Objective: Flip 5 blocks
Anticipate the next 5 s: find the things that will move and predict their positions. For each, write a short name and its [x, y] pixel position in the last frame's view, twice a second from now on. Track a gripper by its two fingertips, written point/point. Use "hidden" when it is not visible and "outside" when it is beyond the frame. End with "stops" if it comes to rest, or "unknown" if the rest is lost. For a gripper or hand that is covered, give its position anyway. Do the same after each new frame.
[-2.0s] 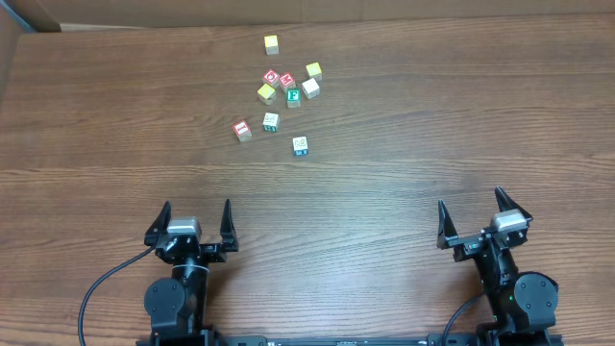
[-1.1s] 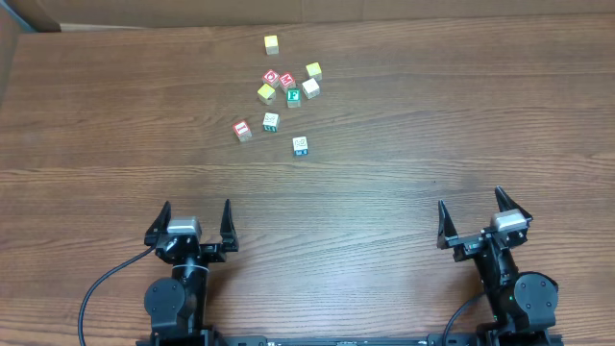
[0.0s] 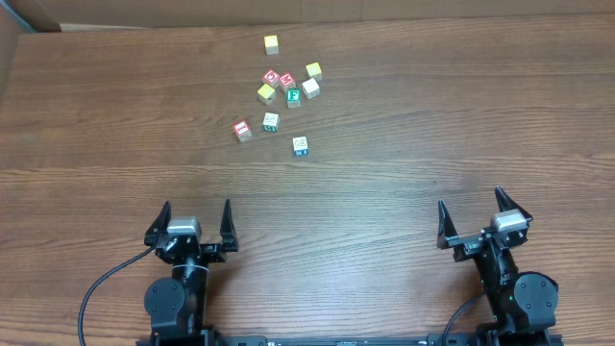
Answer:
robot's left gripper: [173, 204]/[224, 203] [173, 204]/[224, 203] [175, 205]/[225, 204] [164, 207]/[220, 208] [174, 171]/[232, 181] [190, 118]/[238, 114] [221, 110]/[234, 106] [228, 117]/[233, 116] [217, 125]/[251, 114] [230, 137]/[249, 131] [233, 132]/[250, 127]

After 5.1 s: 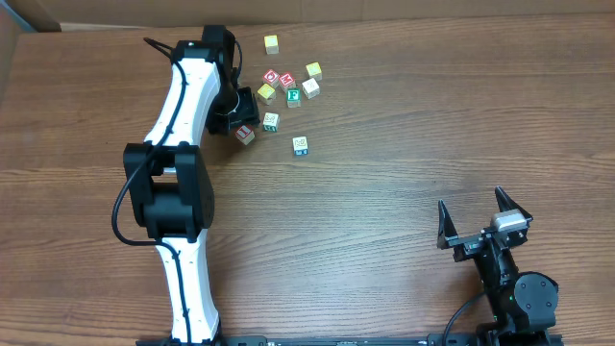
red letter I block: [245, 135] hidden hidden [245, 135] [245, 135] [245, 135] [244, 136] [243, 137] [240, 139] [240, 142] [262, 162]
white block with blue side: [300, 146] [300, 146] hidden [284, 118] stops
robot's left gripper: [231, 132]/[255, 126] [265, 149]/[266, 149] [307, 163]/[307, 163] [272, 116]/[276, 115] [225, 115]/[261, 108] [230, 136]/[250, 127] [235, 135]/[249, 129] [238, 139]/[247, 134] [239, 142]/[244, 140] [235, 134]/[241, 133] [260, 162]/[267, 161]

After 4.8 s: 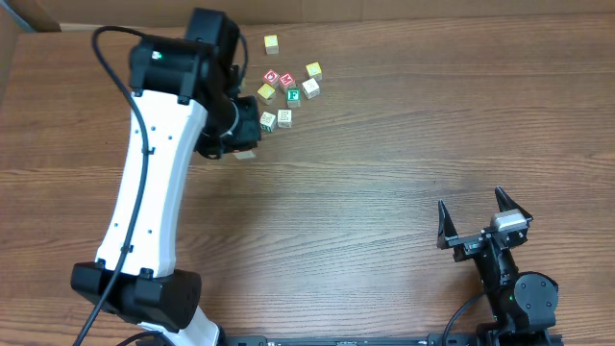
red letter I block: [243, 148] [290, 183] [292, 187] [293, 190] [296, 183] [299, 178] [299, 178] [299, 179] [298, 188] stops
robot's left gripper: [241, 146]/[248, 145] [288, 180]/[294, 180] [292, 195]/[299, 194] [288, 191]/[296, 190] [283, 186]/[295, 185] [286, 162]/[304, 159] [295, 146]/[295, 146] [305, 150]/[305, 150] [300, 168]/[300, 168] [305, 145]/[305, 145] [315, 178]/[315, 178]

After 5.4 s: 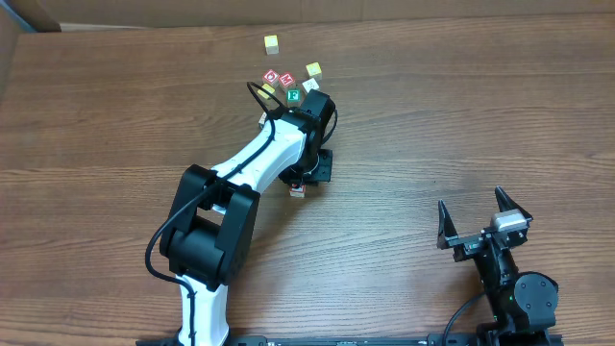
white block with green side: [267, 122] hidden hidden [267, 122] hidden hidden [267, 123] [267, 125] hidden [258, 182] [278, 195]
robot's left gripper: [313, 182]/[313, 182] [311, 180]/[311, 180] [281, 108]/[323, 108] [253, 94]/[278, 95] [262, 121]/[271, 123] [262, 119]/[274, 121] [265, 119]/[272, 120] [258, 119]/[263, 120] [237, 149]/[242, 149] [261, 184]/[266, 184] [273, 194]/[280, 193]

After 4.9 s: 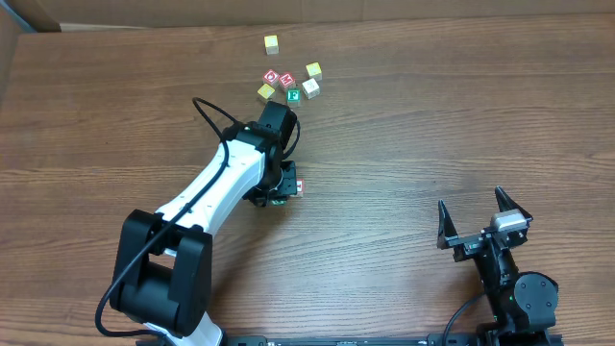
robot's left gripper: [273, 196]/[278, 195] [271, 191]/[278, 190] [270, 192]/[279, 191] [266, 191]/[281, 190] [268, 200]/[268, 200] [272, 213]/[272, 213] [278, 211]/[278, 211] [279, 207]/[279, 207] [281, 201]/[281, 201] [294, 202]/[294, 202] [330, 179]/[330, 179]

